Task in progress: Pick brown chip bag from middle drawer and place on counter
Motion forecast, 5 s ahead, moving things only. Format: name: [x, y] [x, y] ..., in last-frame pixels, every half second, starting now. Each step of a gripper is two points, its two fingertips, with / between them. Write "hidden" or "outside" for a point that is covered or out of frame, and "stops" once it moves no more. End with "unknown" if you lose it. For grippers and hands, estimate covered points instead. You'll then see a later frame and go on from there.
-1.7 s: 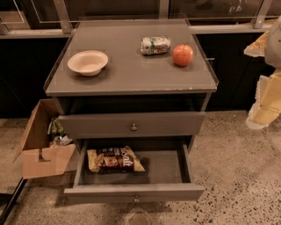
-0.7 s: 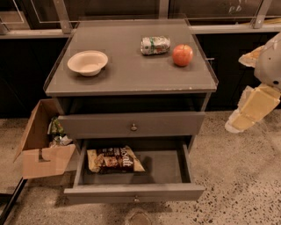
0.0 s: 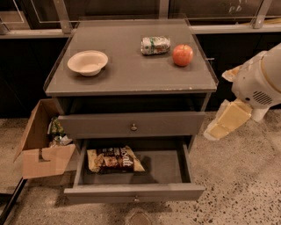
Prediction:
robot gripper: [206, 136]/[223, 75] [207, 137]/[225, 75] [198, 144]/[220, 87] [185, 153]/[211, 103] [175, 158]/[203, 111] [166, 162]/[194, 118] [161, 165]/[187, 123] [157, 169]/[182, 129] [149, 171]/[175, 134] [140, 172]/[167, 138] [132, 174]/[158, 141]

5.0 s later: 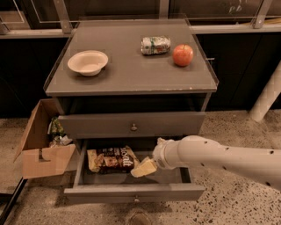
robot gripper: [132, 174]/[158, 141] [130, 175]/[157, 143] [128, 177]/[155, 145] [126, 177]/[153, 146] [124, 176]/[149, 147] [122, 174]/[146, 147] [119, 172]/[141, 146] [115, 171]/[137, 146] [114, 172]/[134, 149] [114, 171]/[129, 152] [118, 166]/[126, 156]

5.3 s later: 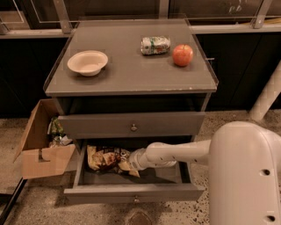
brown chip bag: [112, 160] [113, 161] [115, 160] [118, 160] [121, 159] [118, 159] [115, 159] [110, 153] [110, 146] [110, 138] [110, 127]
robot gripper: [119, 165]/[124, 158] [121, 165]/[126, 158] [124, 166]/[130, 159] [129, 167]/[134, 161] [133, 169]/[139, 162] [131, 168]/[137, 161] [130, 167]/[136, 159] [126, 160]/[134, 151] [129, 152]/[138, 142] [132, 144]/[141, 133] [134, 132]/[143, 121]

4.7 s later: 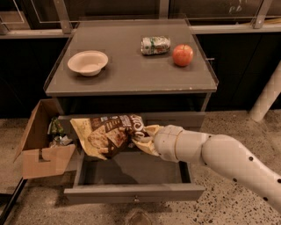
brown chip bag: [110, 136] [111, 123] [112, 109] [114, 96] [118, 80] [123, 65] [126, 58] [128, 56] [131, 54] [135, 50] [140, 51]
robot gripper: [133, 141]/[142, 130] [135, 128]/[144, 116] [136, 115]/[145, 103] [137, 101]/[147, 89] [140, 86]/[150, 73] [143, 71]/[153, 58] [144, 64]/[155, 52] [145, 62]/[155, 50] [147, 59]/[157, 48] [149, 56]/[159, 46] [153, 57]/[163, 47]

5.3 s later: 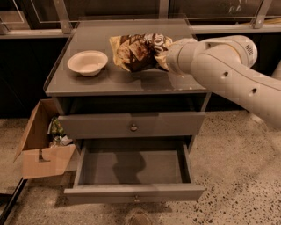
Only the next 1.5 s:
brown chip bag: [143, 53] [143, 53] [146, 57] [150, 61]
robot gripper: [155, 58]/[165, 48] [155, 58]/[165, 48] [151, 62]/[168, 45] [147, 65]/[170, 41]

